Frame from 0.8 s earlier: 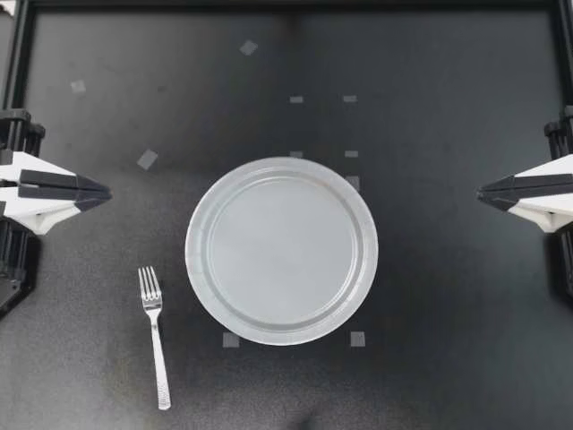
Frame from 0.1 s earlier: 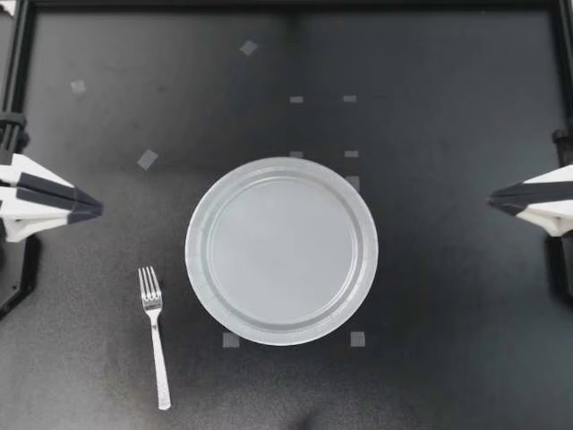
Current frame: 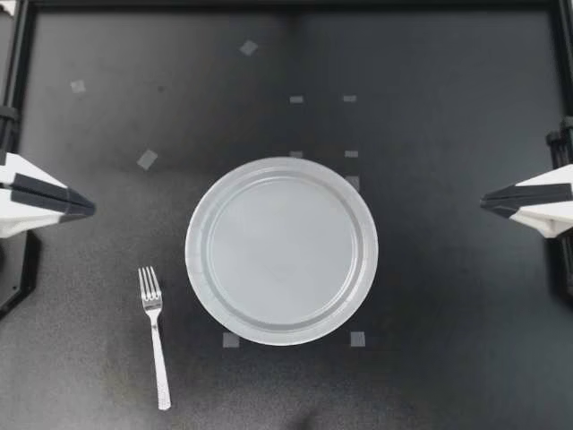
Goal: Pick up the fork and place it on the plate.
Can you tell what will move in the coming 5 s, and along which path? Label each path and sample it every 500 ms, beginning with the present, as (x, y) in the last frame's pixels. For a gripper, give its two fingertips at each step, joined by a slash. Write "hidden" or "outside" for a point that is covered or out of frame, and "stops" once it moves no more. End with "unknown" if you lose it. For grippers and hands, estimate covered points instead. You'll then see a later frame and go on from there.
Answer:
robot's left gripper: (88, 208)/(88, 209) (85, 176)/(69, 241) (125, 190)/(102, 242) (161, 284)/(124, 319) (178, 307)/(142, 339) (172, 314)/(137, 343) (172, 316)/(135, 339) (176, 323)/(138, 344) (169, 327)/(145, 341) (168, 330)/(150, 340) (159, 334)/(154, 337)
robot's right gripper: (494, 196)/(494, 196) (492, 197)/(492, 197) (489, 182)/(489, 182) (489, 186)/(489, 186) (488, 189)/(488, 189) (488, 189)/(488, 189) (488, 191)/(488, 191) (488, 191)/(488, 191) (488, 191)/(488, 191) (488, 188)/(488, 187) (488, 187)/(488, 187)

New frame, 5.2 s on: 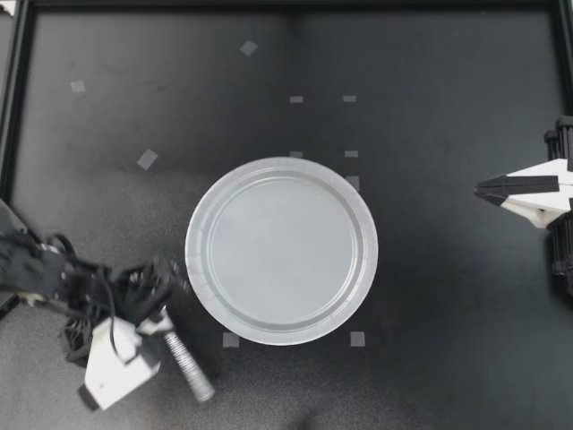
silver fork: (165, 329) (196, 247) (170, 169) (237, 200) (243, 208) (250, 216) (259, 221) (276, 216) (319, 219) (362, 222) (406, 226)
robot's left gripper: (170, 332)/(165, 335) (187, 228)/(186, 235) (167, 180)/(165, 180) (233, 200)/(233, 199) (248, 212)/(248, 211) (253, 215)/(253, 214) (249, 211)/(249, 218) (197, 170)/(197, 239) (182, 188)/(178, 260) (186, 191)/(183, 264) (188, 195)/(185, 267)
robot's right gripper: (487, 186)/(487, 186) (457, 158)/(459, 148) (409, 139)/(421, 97) (323, 133)/(321, 116) (284, 141)/(280, 123) (275, 145)/(273, 139) (272, 151)/(271, 148) (312, 147)/(311, 140) (436, 197)/(435, 189) (465, 241)/(465, 234) (470, 242)/(470, 235)

